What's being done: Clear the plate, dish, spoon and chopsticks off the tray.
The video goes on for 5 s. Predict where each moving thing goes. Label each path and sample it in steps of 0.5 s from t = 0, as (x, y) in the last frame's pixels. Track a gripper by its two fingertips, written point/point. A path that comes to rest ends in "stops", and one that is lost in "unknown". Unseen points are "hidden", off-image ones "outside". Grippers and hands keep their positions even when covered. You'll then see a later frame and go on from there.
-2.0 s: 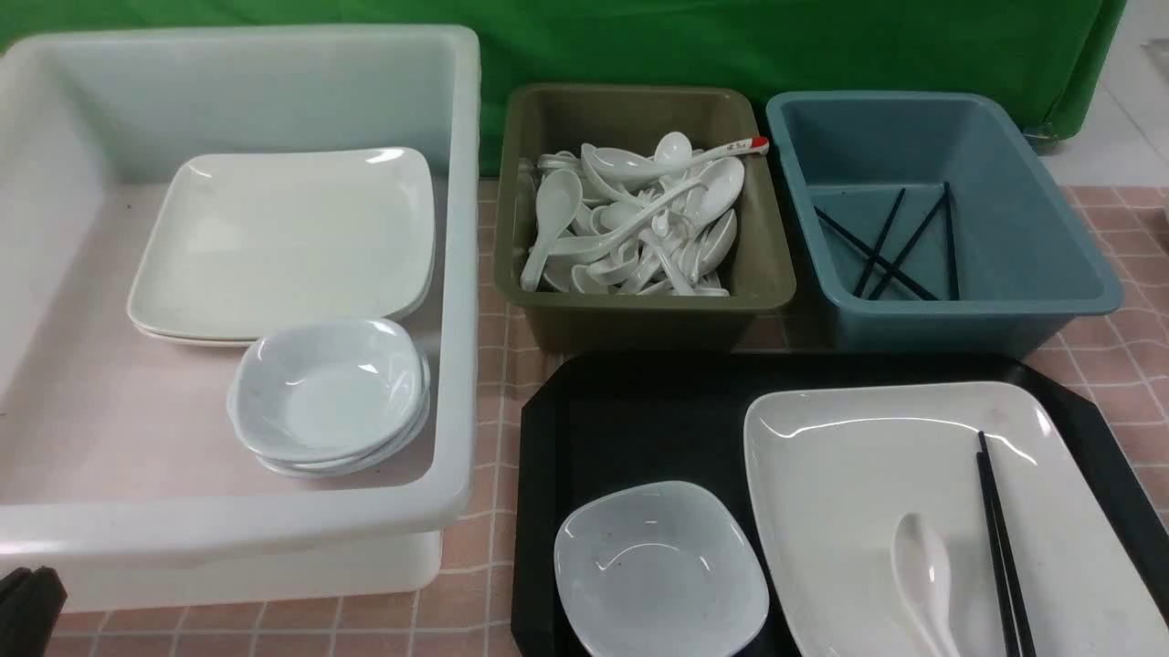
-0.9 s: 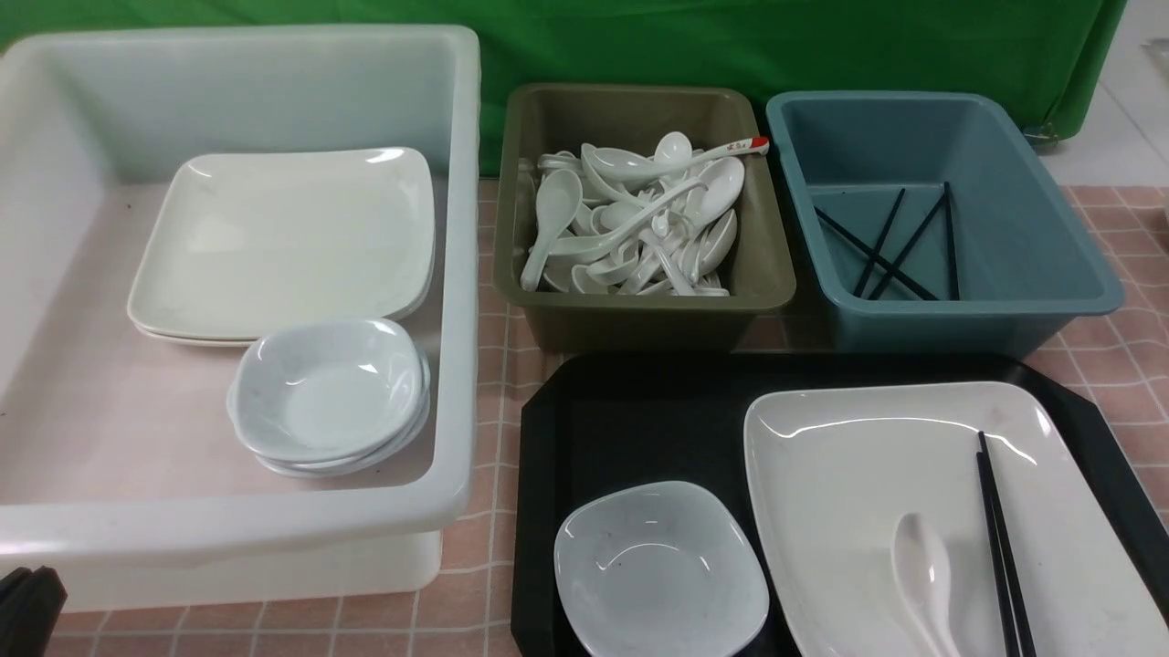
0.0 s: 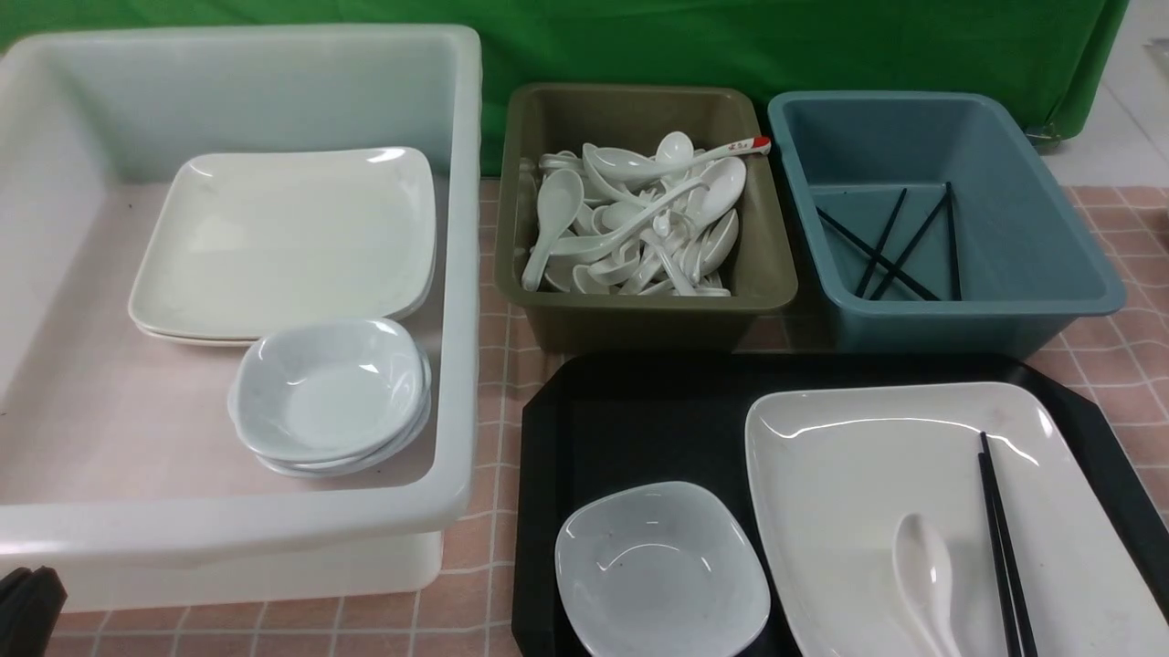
black chopsticks: (1003, 553) (1003, 553) (1003, 553) (1005, 551) (1008, 547) (1029, 241) (942, 132) (846, 241) stops
robot's right gripper: outside outside outside (1001, 625)/(1076, 619) (1017, 632)/(1042, 629) (1019, 322)/(1046, 320) (923, 79)/(946, 78) (866, 192)/(909, 190) (1042, 379)/(1047, 379) (944, 655)/(1004, 640) outside/(962, 654)

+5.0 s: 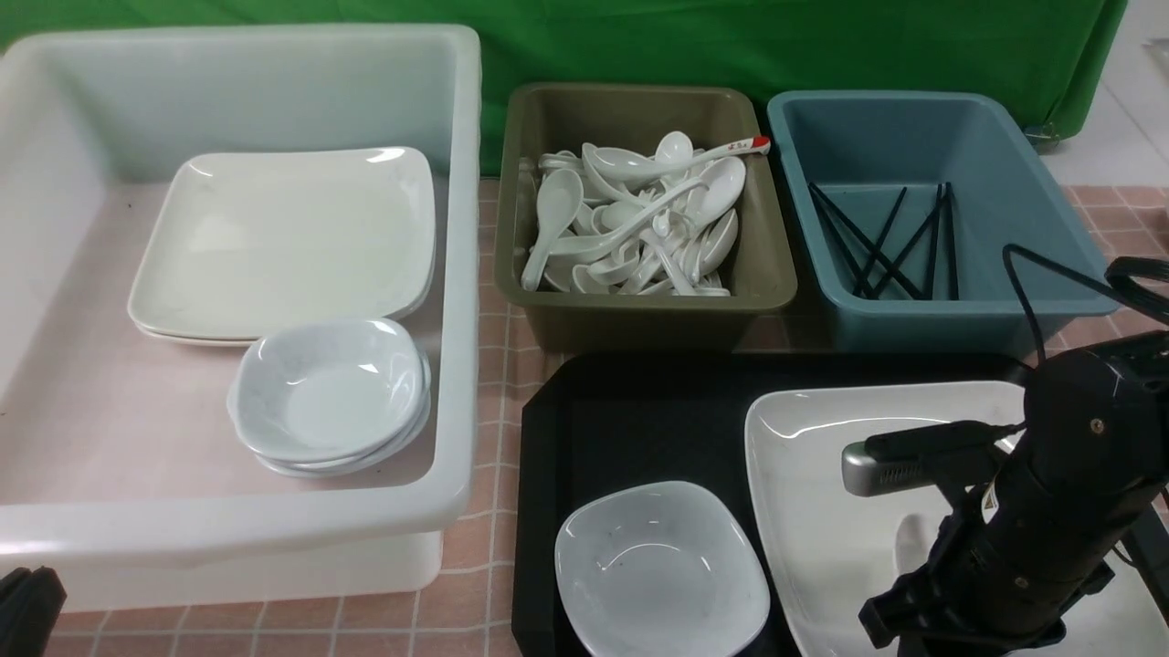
white soup spoon: (926, 588) (813, 461) (700, 335) (586, 208) stops
robot's left gripper: (36, 585)/(41, 585) (35, 585)/(41, 585) (36, 585)/(41, 585) (36, 585)/(41, 585) (36, 585)/(41, 585) (36, 585)/(41, 585) (36, 585)/(41, 585) (20, 547)/(24, 547) outside (88, 263)/(88, 263) (473, 429)/(473, 429)
robot's right gripper: outside/(962, 654) (897, 575)/(924, 567) (717, 99)/(745, 96) (732, 150)/(771, 145) (1030, 136)/(1035, 134) outside outside outside outside outside outside

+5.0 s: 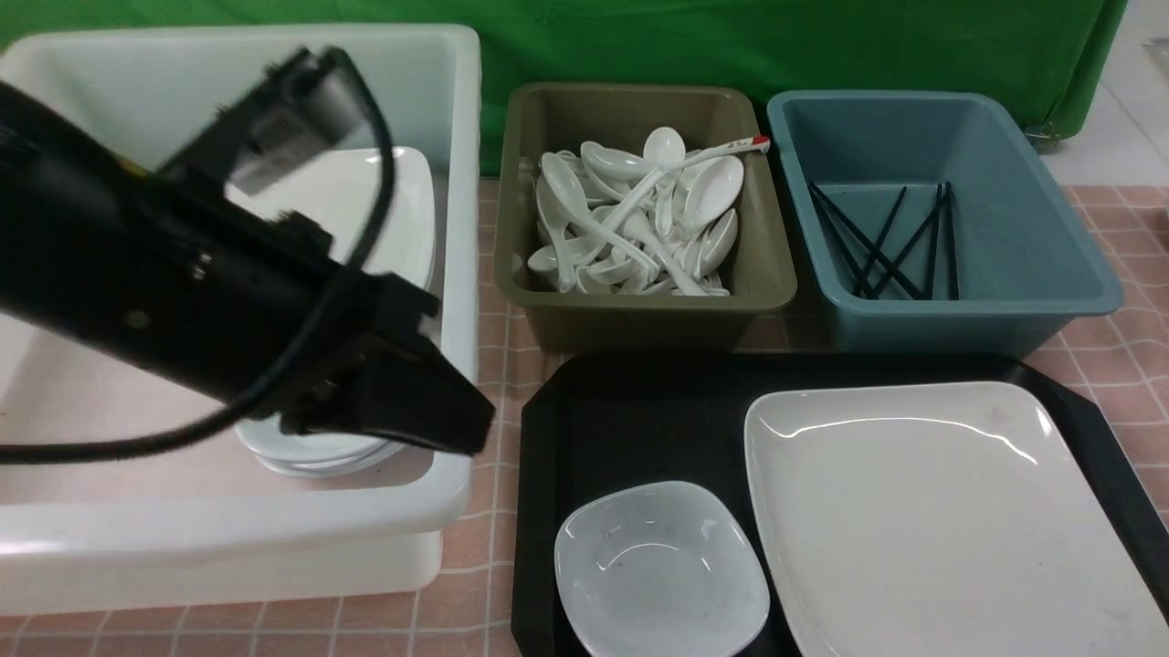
small white dish: (661, 571) (661, 571) (661, 571) (661, 571) (663, 573) (714, 560) (700, 320) (334, 142) (254, 341) (303, 377) (327, 384)
robot's left gripper: (473, 429)/(473, 429) (641, 478)/(648, 480) (642, 455)/(684, 491) (656, 467)/(692, 506) (647, 507)/(676, 545) (679, 492)/(683, 496) (694, 229)/(696, 230) (164, 180)/(167, 180) (189, 331)/(190, 331) (234, 362)/(243, 361) (192, 317)/(243, 317)

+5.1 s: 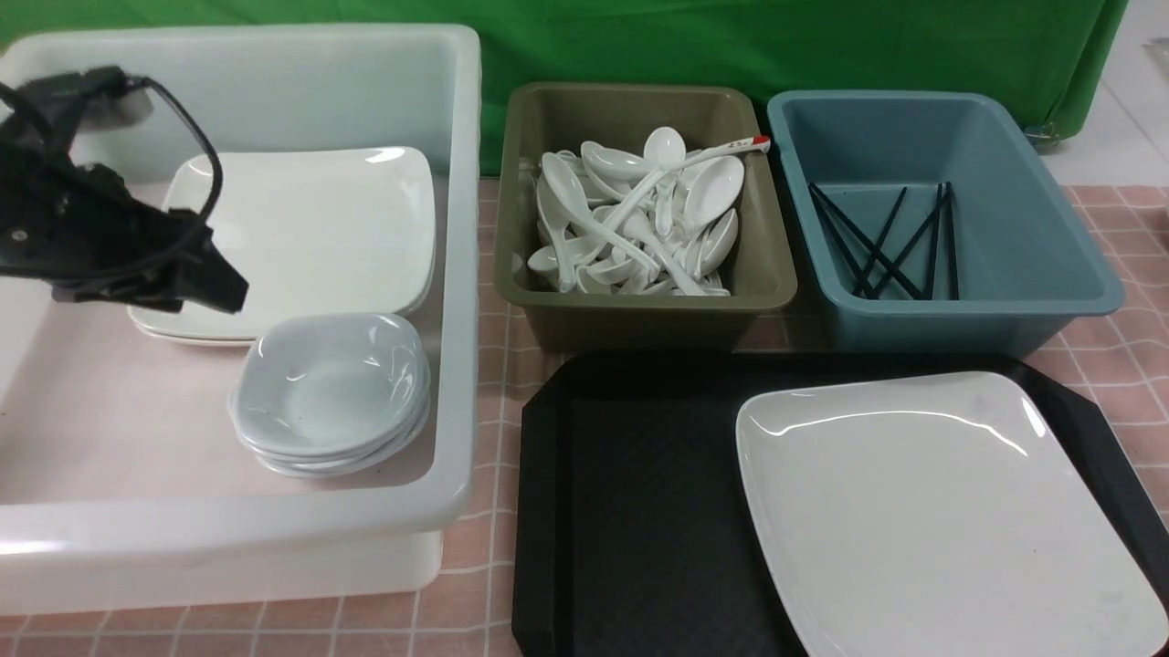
large white square plate: (944, 529) (944, 529) (944, 529) (944, 529) (944, 529) (944, 529) (927, 523) (921, 520) (867, 508) (834, 500) (816, 494)
robot's left gripper: (189, 299)/(238, 297) (309, 288)/(309, 288) (374, 330)/(374, 331) (345, 338)/(345, 338) stops
robot's right gripper: outside outside outside outside (1145, 640)/outside (1111, 645)/outside (1004, 639)/outside (1111, 646)/outside (1045, 618)/(1113, 653) (1006, 609)/(1079, 648) (947, 582)/(1009, 619)

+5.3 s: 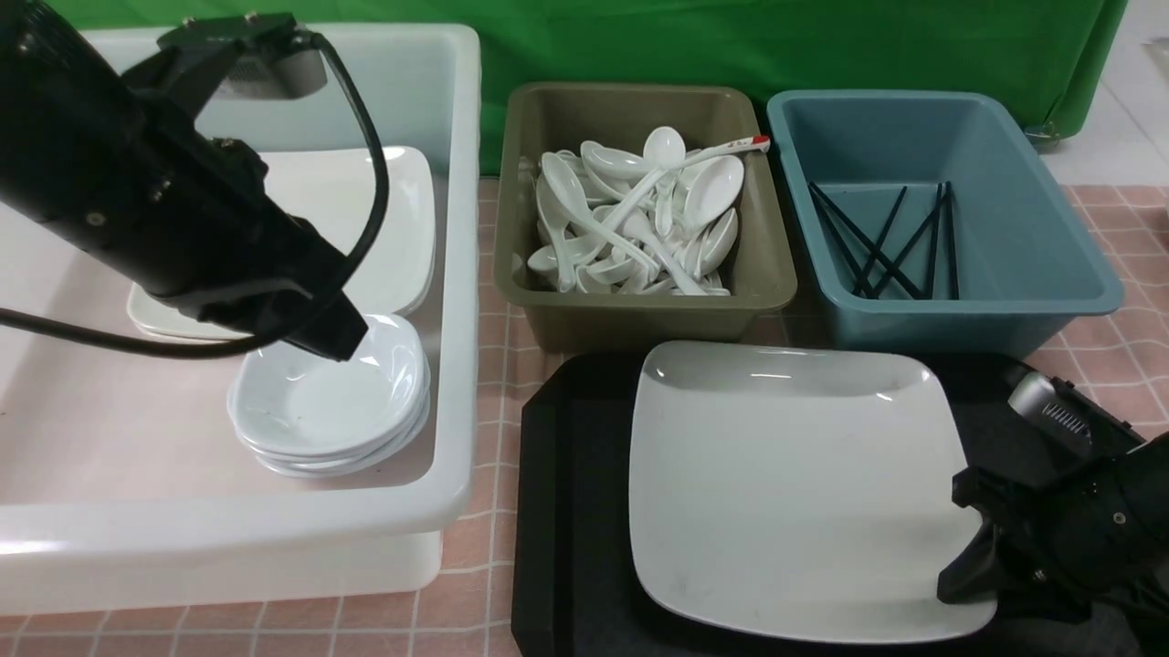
large white square plate: (804, 491) (863, 516) (845, 253) (347, 64) (128, 46) (234, 100) (225, 157) (216, 214) (210, 248) stops
robot's left gripper: (346, 336)/(346, 336) (346, 333)/(346, 333) (130, 182)/(130, 181) outside outside outside outside outside outside outside outside
robot's right gripper: (955, 596)/(984, 613) (1046, 585)/(1056, 589) (1121, 353)/(1131, 357) (582, 71)/(591, 77) (310, 118)/(319, 124) (354, 171)/(362, 177) (352, 174)/(374, 191) (347, 158)/(385, 184) (513, 66)/(526, 68) outside outside

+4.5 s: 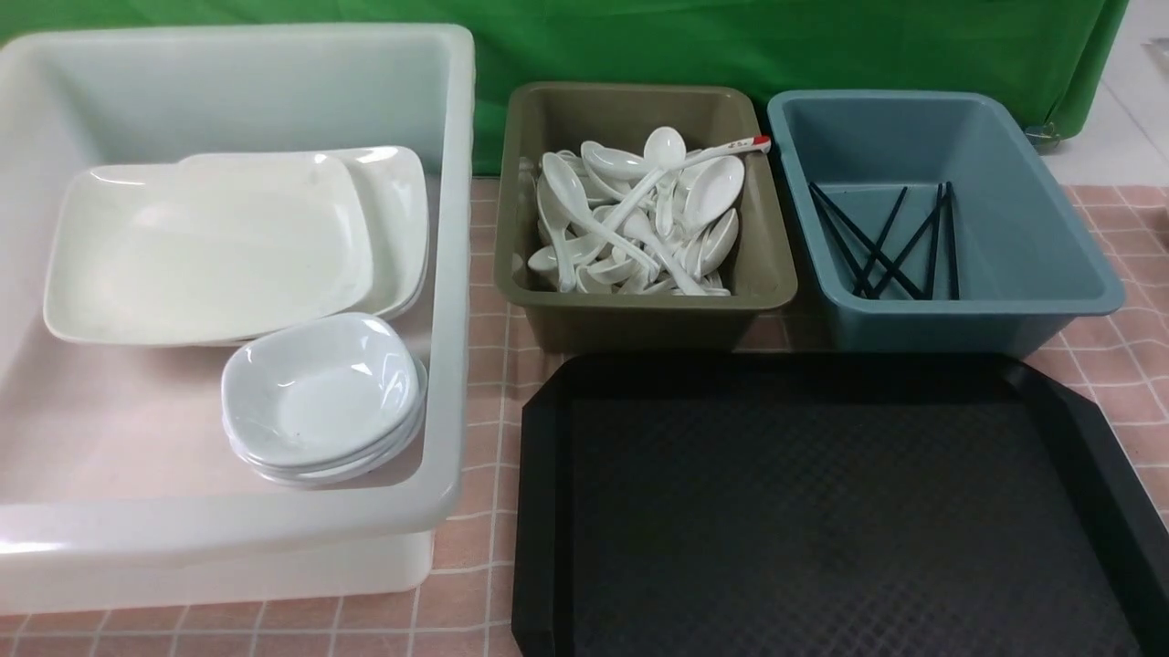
large white square plate: (210, 248) (210, 248) (210, 248) (234, 252) (270, 243) (270, 243) (273, 241) (275, 240) (278, 239) (270, 242) (262, 245)
robot's left gripper: outside outside outside (58, 266)/(60, 266) (64, 270)/(68, 271) (74, 279)/(80, 279) (123, 202)/(133, 201) (119, 181)/(124, 180) (181, 302)/(181, 302) (133, 303)/(133, 303) (98, 215)/(99, 215)

